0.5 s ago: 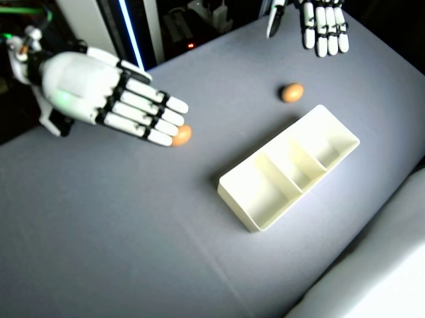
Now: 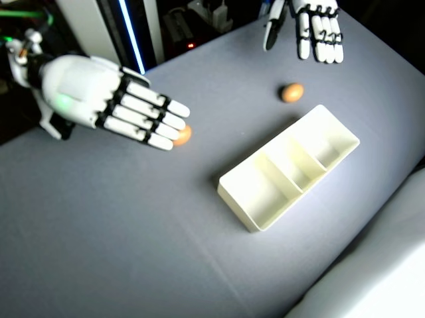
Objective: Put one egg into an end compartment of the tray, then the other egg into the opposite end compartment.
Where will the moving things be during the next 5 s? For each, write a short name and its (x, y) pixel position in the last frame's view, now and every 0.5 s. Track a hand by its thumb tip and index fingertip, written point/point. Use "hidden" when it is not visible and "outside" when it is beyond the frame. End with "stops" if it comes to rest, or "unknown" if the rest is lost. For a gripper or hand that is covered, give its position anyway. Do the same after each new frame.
brown egg: (292, 93) (291, 88) (290, 83) (291, 78) (306, 68) (332, 87) (324, 120) (315, 149) (323, 146) (323, 144) (324, 141)
left robot hand: (149, 84)/(189, 113) (149, 85)/(188, 115) (149, 87)/(187, 117) (150, 88)/(188, 117) (150, 87)/(187, 117) (151, 87)/(188, 116) (151, 87)/(188, 115) (149, 81)/(189, 107) (155, 98)/(200, 123) (173, 120)/(197, 133) (219, 131)/(245, 143)
right robot hand: (266, 50)/(303, 58) (273, 65)/(297, 79) (279, 81)/(290, 100) (276, 81)/(287, 93) (292, 74)/(302, 87) (314, 95)/(330, 107) (305, 116)/(328, 129) (298, 93)/(351, 120) (311, 54)/(349, 61) (309, 51)/(347, 58) (308, 51)/(345, 58)

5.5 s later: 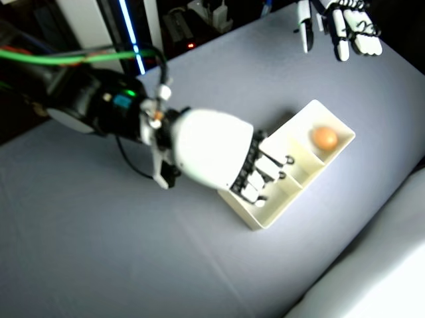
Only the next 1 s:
left robot hand: (264, 142)/(292, 161) (268, 154)/(319, 178) (239, 82)/(304, 103)
right robot hand: (307, 52)/(343, 60) (301, 59)/(337, 70) (302, 45)/(350, 45)

